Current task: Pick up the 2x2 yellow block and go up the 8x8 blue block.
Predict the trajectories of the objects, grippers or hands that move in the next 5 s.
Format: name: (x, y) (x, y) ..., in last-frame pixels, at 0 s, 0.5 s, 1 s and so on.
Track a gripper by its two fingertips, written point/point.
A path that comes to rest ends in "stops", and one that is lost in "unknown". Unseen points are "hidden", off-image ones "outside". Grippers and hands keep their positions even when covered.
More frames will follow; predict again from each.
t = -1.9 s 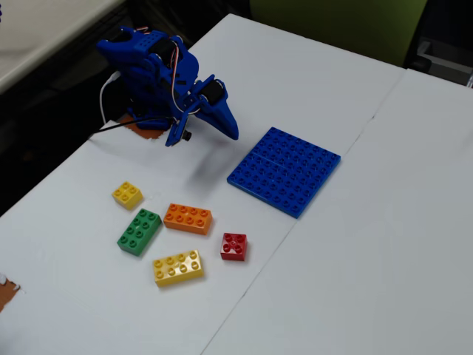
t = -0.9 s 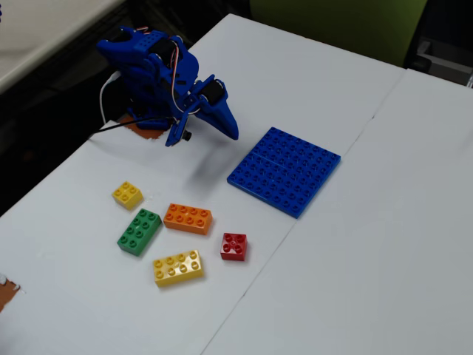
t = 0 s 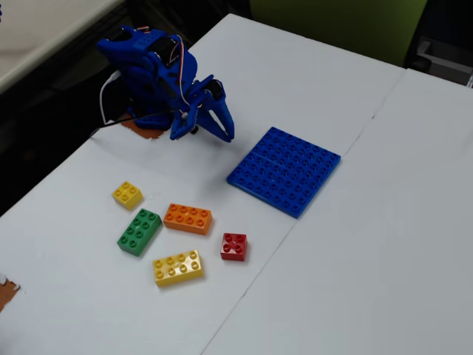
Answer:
yellow 2x2 block: (127, 195) (127, 195) (127, 195) (127, 195) (127, 195) (127, 195) (127, 195) (127, 195) (125, 192) (134, 167) (179, 124)
blue robot gripper: (229, 142)/(233, 138) (224, 143)/(226, 139) (211, 130)/(214, 126) (169, 138)/(175, 132) (135, 165)/(146, 157) (119, 188)/(135, 170) (117, 199)/(139, 173) (118, 203)/(140, 177) (118, 201)/(132, 185) (127, 177)/(140, 161) (168, 133)/(183, 115)

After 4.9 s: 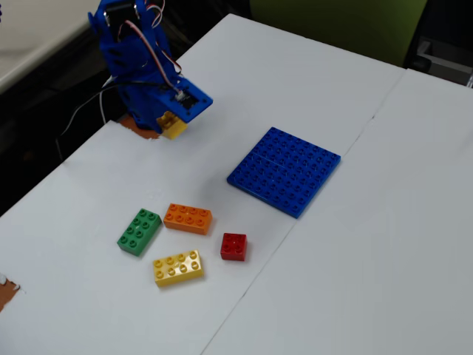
yellow 2x2 block: (171, 124) (208, 121) (244, 118) (276, 119) (288, 129) (283, 127) (280, 128) stops
blue robot gripper: (160, 133)/(176, 115) (197, 130)/(212, 112) (234, 127)/(248, 109) (266, 128)/(280, 108) (278, 139)/(292, 119) (274, 137)/(286, 117) (272, 137)/(284, 117) stops

